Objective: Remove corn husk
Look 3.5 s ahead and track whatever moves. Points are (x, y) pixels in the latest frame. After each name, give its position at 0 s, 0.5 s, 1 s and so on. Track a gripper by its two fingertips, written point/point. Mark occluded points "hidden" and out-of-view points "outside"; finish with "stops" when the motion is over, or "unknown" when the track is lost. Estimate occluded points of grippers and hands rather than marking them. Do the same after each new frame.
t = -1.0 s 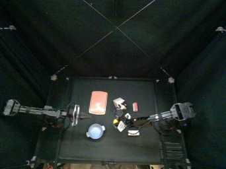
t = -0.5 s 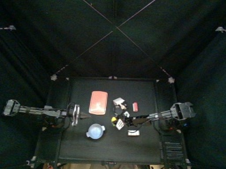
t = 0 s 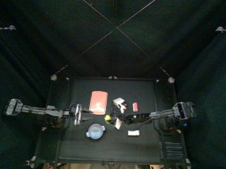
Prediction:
yellow toy corn cob: (108, 118) (107, 114) (107, 115) (109, 115) (109, 114) (109, 115) (109, 114) (109, 112)
green toy corn husk: (107, 120) (107, 116) stops
left gripper: (93, 112)/(93, 118) (99, 111)/(99, 120) (104, 111)/(104, 120) (107, 112)/(107, 120) (108, 112)/(108, 119) (108, 114)/(108, 118) stops
right gripper: (107, 121)/(109, 116) (106, 117)/(108, 113) (106, 117)/(108, 113) (108, 117)/(109, 113) (108, 117)/(109, 113) (108, 117)/(109, 113) (108, 117)/(109, 112) (109, 115)/(110, 110)

